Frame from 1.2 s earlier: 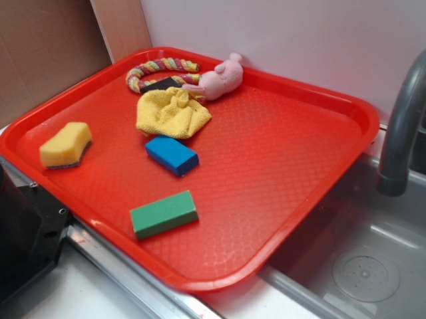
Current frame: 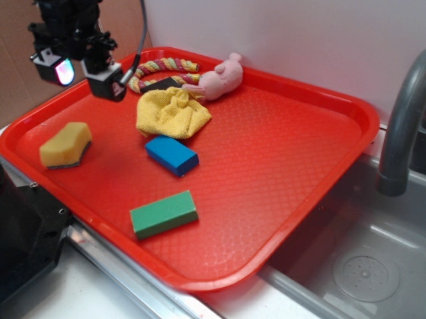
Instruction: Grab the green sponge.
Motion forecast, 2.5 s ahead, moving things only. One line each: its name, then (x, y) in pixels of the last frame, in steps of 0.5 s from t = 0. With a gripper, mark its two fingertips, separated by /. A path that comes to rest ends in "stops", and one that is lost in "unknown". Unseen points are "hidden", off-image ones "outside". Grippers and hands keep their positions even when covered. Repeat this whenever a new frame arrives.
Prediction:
yellow sponge with green scouring pad: (66, 146) (66, 146) (65, 146) (66, 140) (71, 112) (76, 89)
robot's right gripper: (67, 80)/(110, 90) (48, 104)/(88, 113) (52, 118)/(89, 128) (67, 146)/(102, 159) (72, 147)/(94, 156) (95, 64)/(117, 70)

